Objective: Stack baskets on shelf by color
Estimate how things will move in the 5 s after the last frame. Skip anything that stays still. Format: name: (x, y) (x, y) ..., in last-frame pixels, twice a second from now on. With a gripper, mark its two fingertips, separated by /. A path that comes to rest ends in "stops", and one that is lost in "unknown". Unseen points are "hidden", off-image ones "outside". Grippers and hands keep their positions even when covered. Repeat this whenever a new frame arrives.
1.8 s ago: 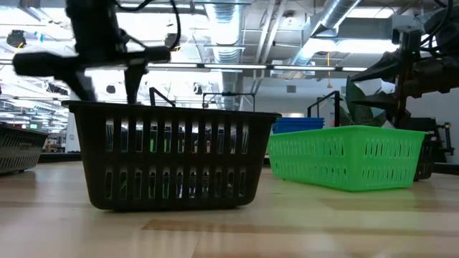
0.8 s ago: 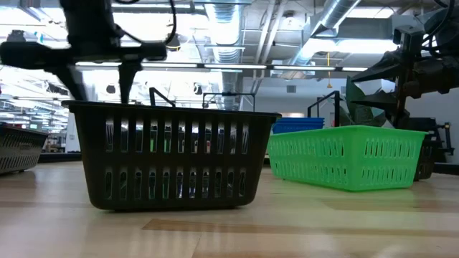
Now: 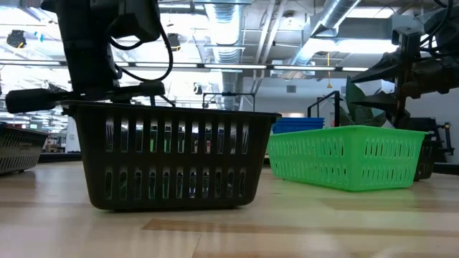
green plastic basket: (162, 161) (191, 100) (228, 75) (236, 118) (239, 135) stops
robot's left gripper: (105, 154)/(114, 152) (162, 114)/(162, 114) (210, 82)/(210, 82) (219, 122)/(219, 122) (223, 131)/(223, 131) (231, 129)/(240, 125) (239, 93)/(254, 85) (224, 91)/(238, 89) (235, 120)/(242, 118) (240, 126)/(250, 124) (252, 112)/(264, 107)
robot's right gripper: (352, 82)/(352, 103) (352, 83)/(352, 103) (350, 84)/(351, 104) (348, 90)/(350, 109) stops

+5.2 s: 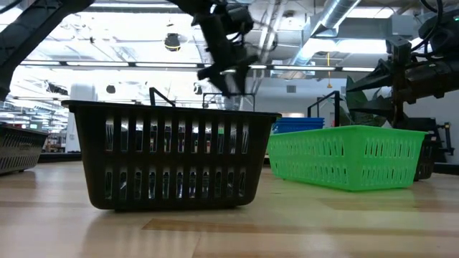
green plastic basket: (239, 135) (239, 135) (244, 135) (257, 134) stops
robot's left gripper: (229, 101)/(242, 99) (211, 131)/(225, 129) (225, 132)/(241, 127) (235, 124)/(251, 116) (223, 122)/(240, 116) (226, 98)/(242, 90) (263, 74)/(280, 60) (280, 105)/(300, 89) (277, 117)/(298, 103) (274, 116)/(295, 104) (277, 120)/(298, 109)

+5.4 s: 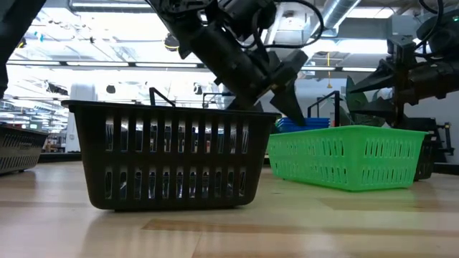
green plastic basket: (346, 157) (343, 157) (339, 157) (309, 118) (279, 78) (264, 71) (260, 86) (258, 88) (260, 90) (253, 104) (254, 110)
robot's left gripper: (283, 137)/(303, 128) (289, 154)/(311, 144) (282, 160)/(289, 157) (299, 120)/(299, 120) (268, 67)/(268, 67) (243, 76)/(243, 76) (249, 92)/(249, 92) (251, 92)/(251, 92) (254, 91)/(254, 91) (248, 101)/(248, 101) (248, 104)/(248, 104)

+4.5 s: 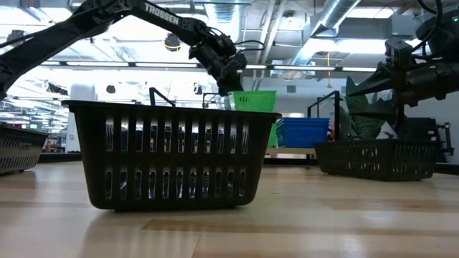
green plastic basket: (253, 104) (254, 110) (254, 116) (255, 122) stops
robot's left gripper: (248, 101)/(248, 101) (248, 104)/(248, 104) (247, 113)/(247, 113) (246, 117)/(246, 117) (248, 116)/(248, 115) (251, 101)/(253, 98) (250, 101)/(252, 98) (250, 101)/(253, 98) (251, 100)/(255, 97) (249, 111)/(254, 110) (250, 110)/(256, 110)

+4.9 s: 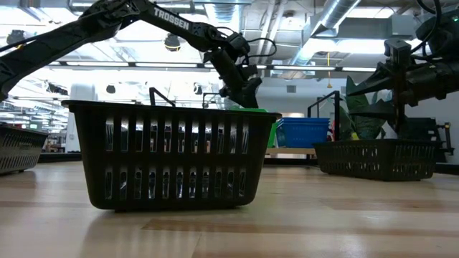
robot's left gripper: (250, 110)/(257, 110) (253, 117)/(259, 118) (254, 112)/(261, 114) (258, 70)/(265, 69) (263, 13)/(270, 6) outside outside outside outside outside outside
robot's right gripper: (348, 94)/(351, 113) (348, 94)/(351, 113) (348, 94)/(351, 113) (348, 94)/(351, 113) (349, 93)/(351, 112) (350, 93)/(351, 112) (351, 76)/(349, 97) outside outside outside outside

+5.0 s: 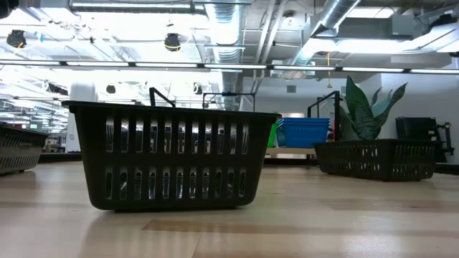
black plastic basket: (10, 148) (10, 148) (10, 148) (15, 150) (21, 151) (36, 152) (90, 154) stops
robot's left gripper: outside outside (44, 61)/(54, 50) (2, 123)/(6, 121) outside (96, 146)/(96, 146) (179, 77)/(185, 68) (101, 106)/(115, 101) (77, 137)/(92, 134) (92, 117)/(104, 113) (63, 146)/(79, 145)

